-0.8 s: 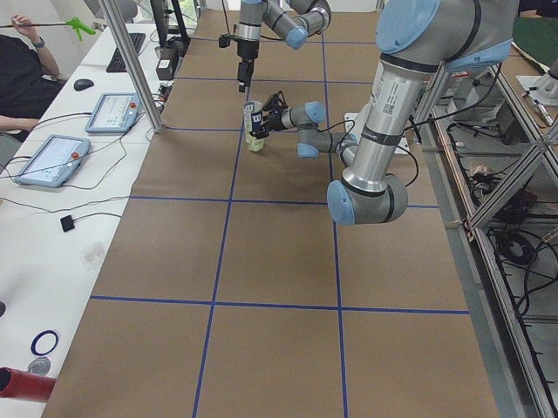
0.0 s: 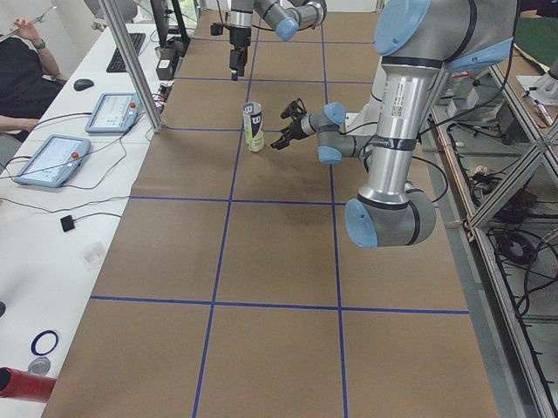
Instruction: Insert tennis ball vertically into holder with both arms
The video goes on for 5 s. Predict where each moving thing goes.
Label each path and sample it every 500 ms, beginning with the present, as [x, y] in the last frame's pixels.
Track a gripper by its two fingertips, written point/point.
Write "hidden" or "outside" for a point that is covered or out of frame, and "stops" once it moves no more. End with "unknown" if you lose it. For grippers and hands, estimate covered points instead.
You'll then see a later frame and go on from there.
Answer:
robot's left gripper: [271, 146]/[281, 133] [287, 153]/[299, 138] [259, 169]/[269, 151] [224, 205]/[237, 187] [202, 248]/[217, 227] [199, 280]/[212, 254] [208, 289]/[218, 260] [207, 292]/[216, 262] [204, 294]/[213, 263] stops
robot's right gripper: [234, 83]/[240, 79] [225, 60]/[231, 57] [226, 42]/[227, 37] [234, 27]/[232, 19] [242, 24]/[240, 15] [256, 20]/[255, 13] [272, 16]/[272, 10] [274, 14]/[274, 9] [270, 11]/[271, 6] stops

